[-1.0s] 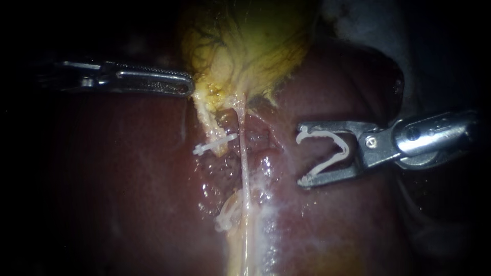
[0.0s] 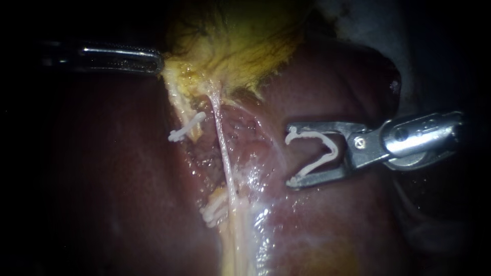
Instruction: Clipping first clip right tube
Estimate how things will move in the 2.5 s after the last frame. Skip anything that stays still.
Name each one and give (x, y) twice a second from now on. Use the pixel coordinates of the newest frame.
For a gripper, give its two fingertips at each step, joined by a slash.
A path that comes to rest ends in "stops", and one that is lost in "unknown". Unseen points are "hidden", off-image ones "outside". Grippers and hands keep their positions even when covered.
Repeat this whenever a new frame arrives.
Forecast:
white surgical clip: (311, 155) (283, 176) (263, 180) (247, 183) (238, 189) (229, 195)
right gripper: (287, 128)/(288, 186) (260, 154)/(262, 203) (242, 164)/(243, 205) (227, 172)/(228, 207) (214, 187)/(217, 212) (201, 202)/(206, 217)

